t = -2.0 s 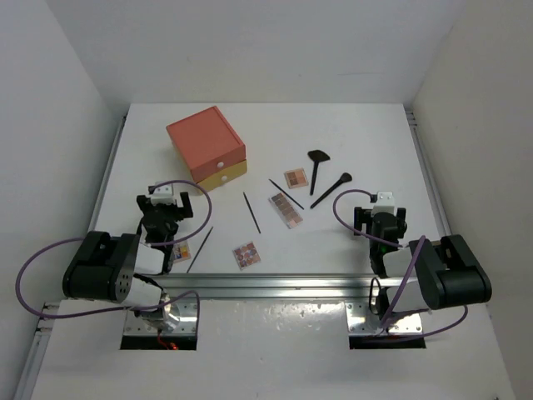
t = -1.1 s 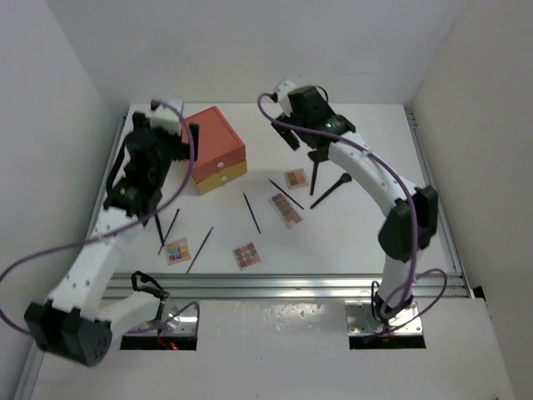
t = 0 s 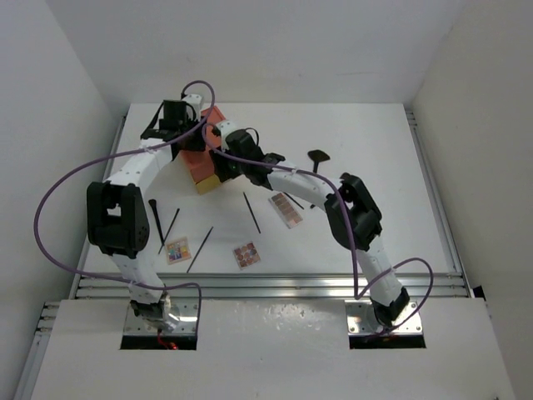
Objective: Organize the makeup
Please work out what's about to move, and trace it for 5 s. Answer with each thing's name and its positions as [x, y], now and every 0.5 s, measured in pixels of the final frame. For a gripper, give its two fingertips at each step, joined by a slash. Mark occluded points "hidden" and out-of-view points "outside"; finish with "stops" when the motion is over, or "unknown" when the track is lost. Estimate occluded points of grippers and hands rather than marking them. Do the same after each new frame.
red drawer with white knob: [208, 148] [208, 148] [208, 148] [210, 150] [220, 171] [225, 177] stops
black round-headed brush: [157, 222] [157, 222] [157, 222] [157, 222] [157, 222] [157, 222] [157, 222] [157, 222] [157, 222] [155, 222] [146, 201]
robot's left gripper: [193, 142]/[206, 144] [194, 142]/[206, 144] [194, 142]/[206, 144] [195, 142]/[207, 144] [195, 142]/[206, 144] [192, 141]/[207, 143] [167, 96]/[195, 101] [160, 193]/[177, 196] [146, 210]/[158, 210] [149, 223]/[160, 221] [153, 215]/[153, 215]
robot's right gripper: [216, 171]/[229, 164] [215, 165]/[224, 161] [217, 166]/[223, 163] [218, 167]/[223, 164] [232, 193]/[236, 190] [230, 207]/[252, 191] [251, 205]/[277, 186] [282, 198]/[309, 185] [286, 202]/[312, 191] [290, 205]/[316, 195] [293, 206]/[320, 197]

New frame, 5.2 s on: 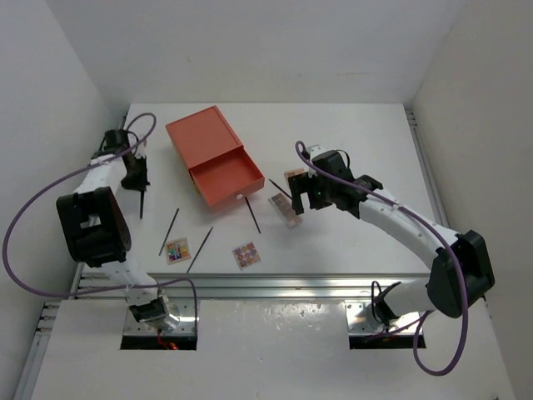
black round-headed brush: [142, 193] [202, 138] [227, 166] [229, 173] [232, 180] stops
thin black brush: [169, 232] [169, 232] [169, 232] [169, 232] [169, 232] [169, 232] [168, 232] [183, 213] [207, 184] [221, 169] [221, 176]
robot's left gripper: [145, 189]/[145, 189] [219, 131]/[219, 131] [233, 158]/[233, 159] [220, 155]/[235, 165] [148, 137]/[172, 143] [160, 215]/[179, 221] [170, 225]/[175, 227] [157, 210]/[157, 210] [198, 135]/[198, 135] [227, 164]/[233, 167] [208, 154]/[216, 160]
robot's right gripper: [294, 205]/[321, 196] [295, 205]/[322, 195] [300, 206]/[327, 197] [301, 207]/[329, 198] [305, 211]/[333, 203] [304, 213]/[332, 205] [305, 213]/[333, 204] [304, 214]/[332, 205] [306, 211]/[334, 203] stops

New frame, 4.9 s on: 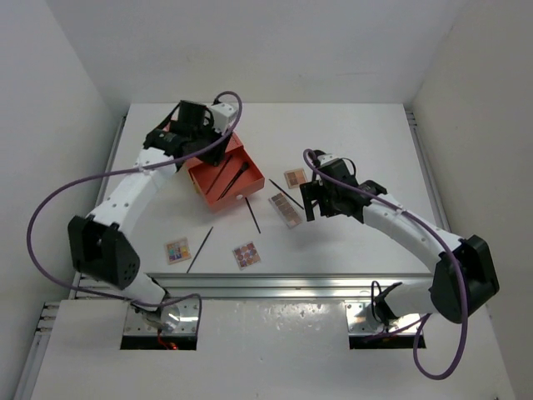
thin black brush: [219, 174] [230, 182] stops
thin black brush: [200, 249] [200, 249] [200, 249] [198, 247] [194, 245] [199, 242] [214, 210] [226, 177] [229, 178] stops
bright multicolour square palette: [177, 251] [177, 251] [177, 251] [166, 243] [147, 229] hidden hidden [146, 228] stops
large black powder brush: [331, 190] [331, 190] [331, 190] [331, 190] [331, 190] [331, 190] [331, 190] [331, 190] [330, 189] [324, 180] [299, 156]
robot's left gripper: [215, 151]/[224, 157] [196, 210]/[207, 220] [197, 240]/[203, 259] [200, 237]/[205, 249] [203, 243]/[203, 243] [206, 238]/[206, 238] [227, 169]/[227, 169] [233, 171]/[233, 171] [230, 158]/[236, 165] [202, 129]/[217, 138] [192, 133]/[207, 141]
robot's right gripper: [308, 213]/[337, 205] [308, 214]/[337, 206] [310, 215]/[340, 208] [313, 216]/[343, 208] [312, 213]/[342, 204] [312, 213]/[341, 204] [313, 201]/[342, 197] [323, 189]/[348, 197] [320, 180]/[337, 188] [333, 185]/[334, 186] [295, 134]/[296, 135]

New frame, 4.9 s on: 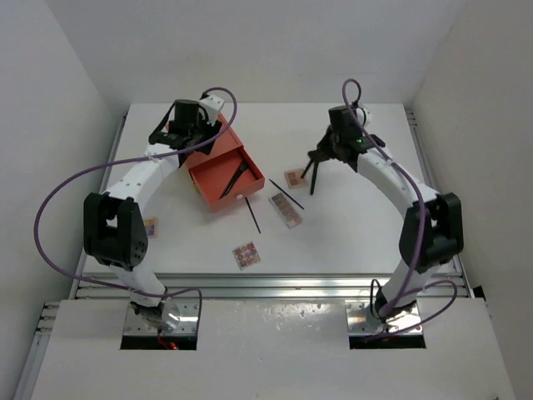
large black powder brush: [316, 154] [238, 166] [226, 176] stops
black fan brush: [316, 170] [316, 170] [316, 170] [316, 170] [316, 170] [316, 170] [316, 166] [307, 145] [259, 149] [227, 171] [223, 177]
robot's left gripper: [194, 134]/[209, 142] [186, 136]/[202, 143] [183, 137]/[200, 144] [182, 136]/[200, 144] [183, 138]/[200, 146] [183, 137]/[201, 145] [184, 137]/[201, 144] [184, 137]/[201, 144] [183, 135]/[200, 142] [183, 135]/[200, 142] [185, 113]/[202, 121]
robot's right gripper: [320, 146]/[322, 147] [241, 157]/[242, 158] [227, 162]/[237, 171] [223, 140]/[244, 141] [299, 159]/[318, 161] [307, 176]/[319, 178] [315, 176]/[325, 178] [324, 179]/[326, 179] [243, 149]/[245, 150] [223, 166]/[230, 173] [219, 154]/[235, 160]

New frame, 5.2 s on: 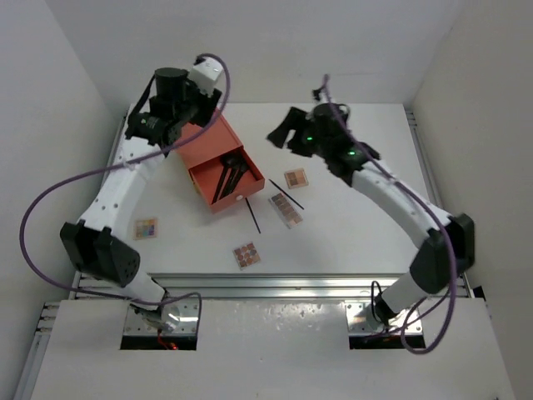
thin black brush: [252, 212] [252, 212] [252, 212] [252, 212] [252, 212] [260, 213] [267, 214] [269, 213] [270, 216] [271, 211] [256, 186]
long brown eyeshadow palette: [286, 210] [286, 210] [286, 210] [286, 210] [286, 210] [289, 211] [293, 213] [294, 213] stops
robot's left gripper: [197, 99]/[215, 110] [260, 193]/[267, 206] [256, 218]/[260, 232] [255, 211]/[268, 220] [250, 223]/[265, 229] [261, 223]/[264, 224] [264, 225]/[264, 225] [266, 218]/[270, 220] [273, 213]/[273, 213] [272, 215]/[272, 215] [272, 173]/[272, 173]
robot's right gripper: [269, 137]/[287, 143] [312, 187]/[331, 191] [319, 192]/[339, 195] [323, 198]/[344, 199] [327, 205]/[348, 205] [334, 209]/[355, 210] [335, 210]/[356, 210] [336, 210]/[358, 209] [336, 208]/[359, 208] [335, 205]/[357, 204] [325, 203]/[347, 201]

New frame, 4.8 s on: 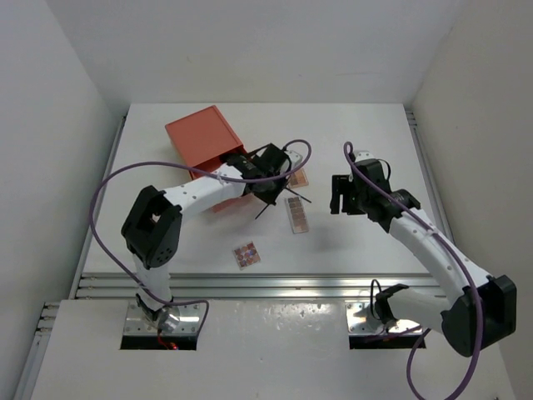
thin black brush: [272, 201] [238, 169] [230, 176] stops
long brown eyeshadow palette: [297, 215] [297, 215] [297, 215] [297, 215] [290, 211] [288, 210] [287, 211] [285, 214] stops
robot's left gripper: [274, 200]/[274, 200] [245, 151]/[245, 151] [225, 176]/[225, 176] [225, 183]/[225, 183] [223, 177]/[232, 181] [223, 173]/[232, 178] stops
robot's right gripper: [332, 205]/[354, 204] [311, 197]/[332, 195] [290, 186]/[307, 181] [290, 196]/[303, 191] [288, 192]/[300, 187] [288, 196]/[300, 191] [286, 204]/[298, 198] [280, 214]/[292, 210] [290, 210]/[303, 204] [297, 190]/[310, 184] [296, 193]/[305, 188]

